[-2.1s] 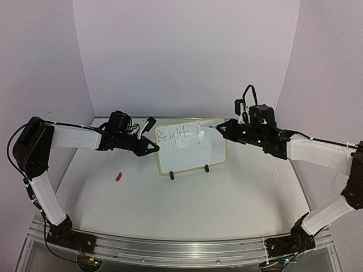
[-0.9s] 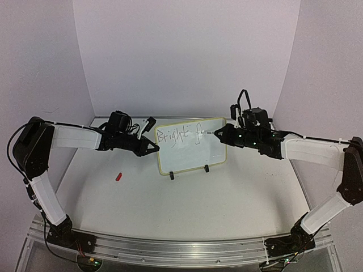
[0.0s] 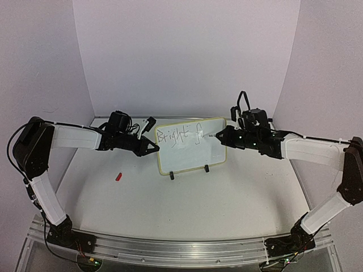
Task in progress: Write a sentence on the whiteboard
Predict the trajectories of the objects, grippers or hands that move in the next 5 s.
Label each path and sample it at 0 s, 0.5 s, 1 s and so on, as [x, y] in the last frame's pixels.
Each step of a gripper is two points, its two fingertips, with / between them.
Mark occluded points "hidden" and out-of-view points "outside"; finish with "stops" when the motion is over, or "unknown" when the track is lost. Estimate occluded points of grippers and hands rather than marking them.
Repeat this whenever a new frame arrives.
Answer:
white marker pen: [214, 135] [214, 131] [216, 136] [220, 131] [221, 128] [218, 134] [216, 134] [219, 131] [218, 130] [217, 132] [219, 137]
right gripper: [216, 134]/[216, 137] [216, 130]/[216, 133] [217, 135]/[217, 138] [221, 129]/[221, 132] [223, 127]/[223, 129] [219, 133]/[219, 136] [218, 133]/[218, 136] [220, 130]/[220, 132] [219, 129]/[219, 132] [219, 131]/[219, 134] [220, 136]/[220, 139]

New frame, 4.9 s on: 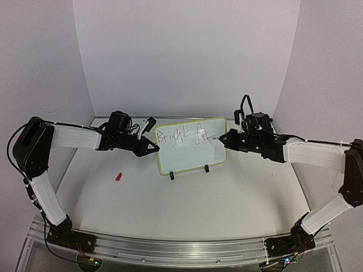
white marker pen: [218, 138] [221, 133] [221, 131] [221, 134] [221, 135] [221, 134] [220, 131] [221, 138] [221, 131] [223, 133] [225, 135]
right gripper: [220, 137]/[220, 140] [222, 132]/[222, 135] [222, 130]/[222, 133] [222, 133]/[222, 135] [222, 134]/[222, 137] [222, 133]/[222, 136] [221, 130]/[221, 133] [222, 137]/[222, 139] [222, 129]/[222, 132] [224, 132]/[224, 134] [226, 134]/[226, 137]

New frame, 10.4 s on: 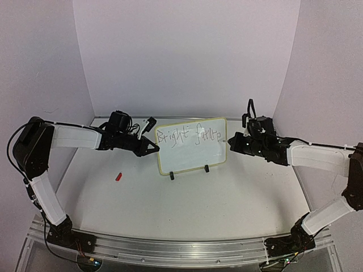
white marker pen: [227, 141] [231, 135] [233, 131] [231, 131] [230, 134] [232, 136] [232, 139] [231, 140] [224, 141] [202, 147] [179, 154]
right gripper: [228, 140]/[228, 143] [232, 134]/[232, 137] [233, 130]/[233, 133] [232, 130]/[232, 133] [231, 132]/[231, 135] [232, 135]/[232, 138] [232, 138]/[232, 141] [232, 139]/[232, 142] [226, 140]/[225, 143] [204, 146]/[204, 149] [181, 153]/[181, 155]

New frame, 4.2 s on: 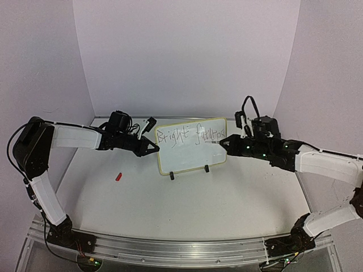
white marker pen: [218, 142] [189, 152] [179, 152] [178, 152] [180, 162] [178, 168] [178, 159] [178, 161] [181, 160] [183, 157] [185, 157]
right gripper: [220, 141]/[220, 144] [191, 150]/[191, 153] [181, 151]/[181, 153] [179, 150]/[179, 153] [181, 160]/[181, 163] [178, 166]/[178, 169] [179, 158]/[179, 161] [179, 159]/[179, 162] [182, 158]/[182, 161] [184, 156]/[184, 159] [186, 155]/[186, 158]

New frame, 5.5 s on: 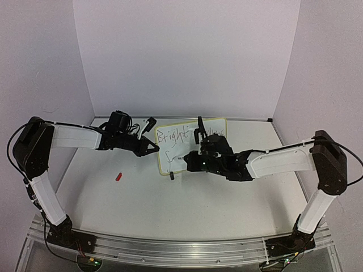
white marker pen: [183, 158] [186, 161] [185, 156] [185, 155] [187, 150] [187, 152] [187, 154] [187, 158] [187, 160] [188, 156] [189, 156]
right gripper: [184, 156]/[184, 159] [186, 159]/[186, 162] [186, 155]/[186, 158] [186, 154]/[186, 156] [187, 148]/[187, 151] [187, 151]/[187, 154] [187, 153]/[187, 156] [187, 157]/[187, 159] [187, 158]/[187, 161] [188, 155]/[188, 157] [189, 155]/[189, 158]

